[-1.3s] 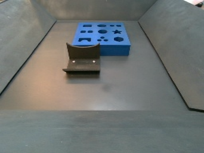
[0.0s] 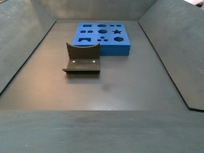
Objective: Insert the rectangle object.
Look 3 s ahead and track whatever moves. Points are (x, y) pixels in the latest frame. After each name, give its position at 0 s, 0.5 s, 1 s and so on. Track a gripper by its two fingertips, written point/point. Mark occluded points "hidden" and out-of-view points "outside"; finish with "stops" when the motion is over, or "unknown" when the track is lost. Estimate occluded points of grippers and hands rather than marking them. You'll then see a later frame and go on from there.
light blue rectangular block: hidden (100, 1) (94, 5) (88, 11) (87, 14) (87, 15) (86, 22)
robot gripper: outside outside (87, 4)/(98, 4) (82, 10)/(93, 9) (81, 13)/(92, 12) (81, 13)/(92, 13) (81, 21)/(91, 21)

